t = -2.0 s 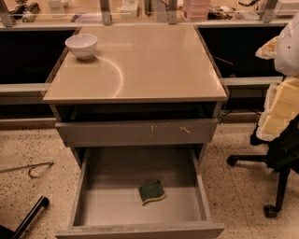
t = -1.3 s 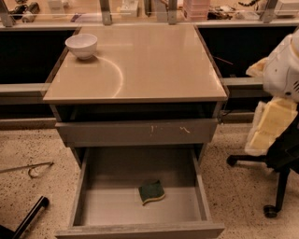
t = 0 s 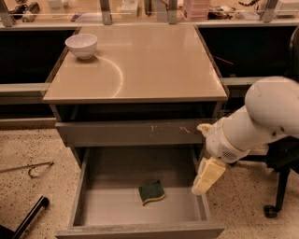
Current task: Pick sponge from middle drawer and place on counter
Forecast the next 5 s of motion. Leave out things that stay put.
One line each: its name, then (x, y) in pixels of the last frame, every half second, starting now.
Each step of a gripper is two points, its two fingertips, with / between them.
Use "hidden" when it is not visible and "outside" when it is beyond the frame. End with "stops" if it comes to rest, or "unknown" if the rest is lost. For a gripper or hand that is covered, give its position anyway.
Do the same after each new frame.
robot gripper: (197, 192)/(198, 127) (179, 192)/(180, 132) (178, 193)/(178, 134) (173, 202)/(174, 147) (169, 206)/(168, 152) (164, 207)/(161, 156) (155, 211)/(149, 162) (147, 209)/(142, 163) (146, 207)/(143, 163) (148, 208)/(145, 166) (152, 212)/(148, 171)

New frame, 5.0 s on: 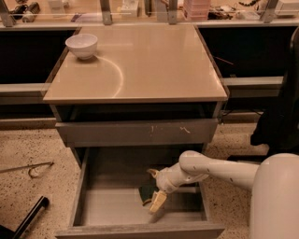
green and yellow sponge: (152, 192) (152, 193) (151, 195) (151, 196) (151, 195) (149, 187) (149, 185) (147, 173) (145, 151) (143, 143) (142, 134)
robot gripper: (152, 212)/(148, 171) (151, 213)/(147, 175) (148, 209)/(146, 182) (146, 205)/(145, 185) (147, 204)/(146, 184) (146, 198)/(144, 176) (146, 196)/(143, 174) (145, 184)/(142, 160) (143, 165)/(138, 136) (141, 157)/(136, 128) (139, 149)/(134, 119)

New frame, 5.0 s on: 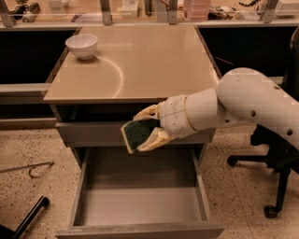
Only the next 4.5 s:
green and yellow sponge: (142, 134) (142, 96) (143, 64) (136, 52) (134, 51) (136, 60) (139, 71) stops
robot gripper: (139, 149)/(134, 119) (137, 111)/(136, 80) (139, 77)/(136, 48) (131, 66)/(129, 37) (128, 63)/(127, 36) (129, 69)/(131, 47) (131, 78)/(135, 60) (132, 78)/(135, 60) (132, 78)/(135, 60) (132, 80)/(139, 52)

